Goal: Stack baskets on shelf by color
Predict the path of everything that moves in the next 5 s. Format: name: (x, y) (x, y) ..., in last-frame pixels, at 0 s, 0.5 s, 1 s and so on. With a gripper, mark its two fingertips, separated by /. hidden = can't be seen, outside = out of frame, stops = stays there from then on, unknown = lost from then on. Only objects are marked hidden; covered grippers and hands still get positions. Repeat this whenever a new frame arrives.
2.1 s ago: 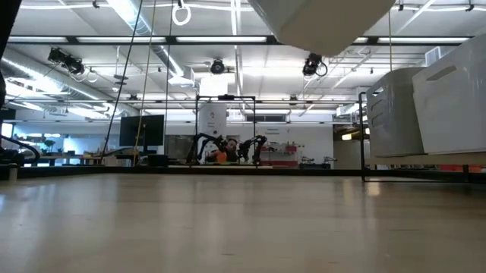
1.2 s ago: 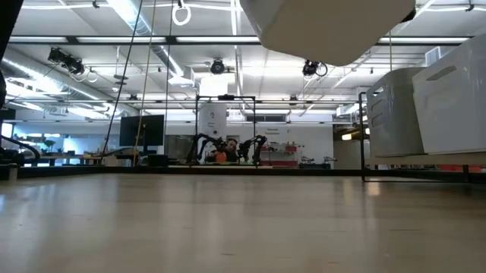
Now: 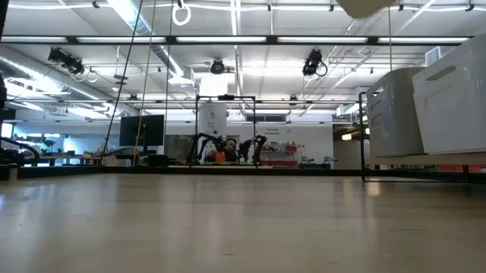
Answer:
white plastic basket: (364, 3) (364, 7) (382, 10) (412, 16) (436, 20) (442, 32) (459, 34) (450, 37) (442, 40) (446, 43) (450, 71)

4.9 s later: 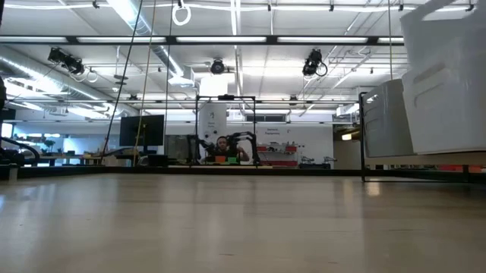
white plastic basket: (450, 68) (452, 89) (443, 86) (444, 81) (445, 76) (446, 72) (453, 69) (460, 67) (456, 66) (451, 64) (448, 70)
white plastic basket: (449, 99) (448, 97) (442, 95) (443, 95) (443, 94) (445, 94) (452, 92) (459, 89) (456, 86) (452, 82) (447, 79)

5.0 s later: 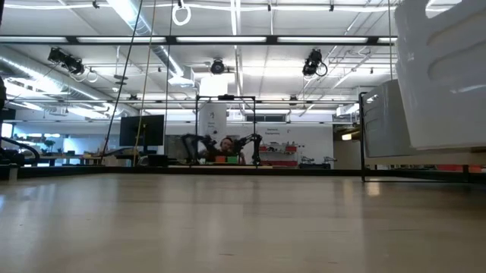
white plastic basket: (448, 70) (454, 73) (455, 74) (450, 76) (434, 84) (430, 86) (430, 86) (430, 86) (430, 86) (433, 85) (435, 84)
white plastic basket: (447, 79) (454, 81) (455, 82) (449, 83) (433, 89) (430, 91) (430, 91) (430, 91) (430, 91) (433, 89) (435, 88)
robot's left gripper: outside outside outside outside outside outside outside (273, 54)/(277, 33) (343, 43)/(348, 19) (361, 55)/(363, 33) (393, 39)/(397, 18)
robot's right gripper: outside outside outside (470, 41)/(451, 55) (478, 93)/(467, 97) outside outside/(382, 2) outside outside outside outside

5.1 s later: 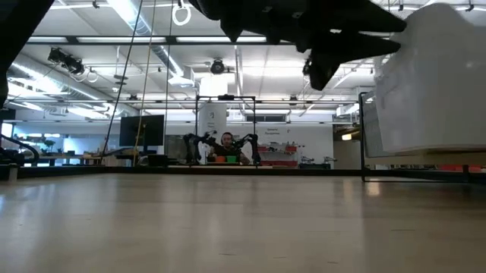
white plastic basket: (436, 83) (443, 88) (446, 89) (447, 89) (446, 90) (442, 92) stops
white plastic basket: (436, 88) (443, 93) (446, 94) (447, 94) (446, 95) (442, 96) stops
robot's left gripper: (396, 43)/(401, 21) (401, 59)/(410, 43) (399, 38)/(402, 18) outside outside outside outside outside outside outside outside

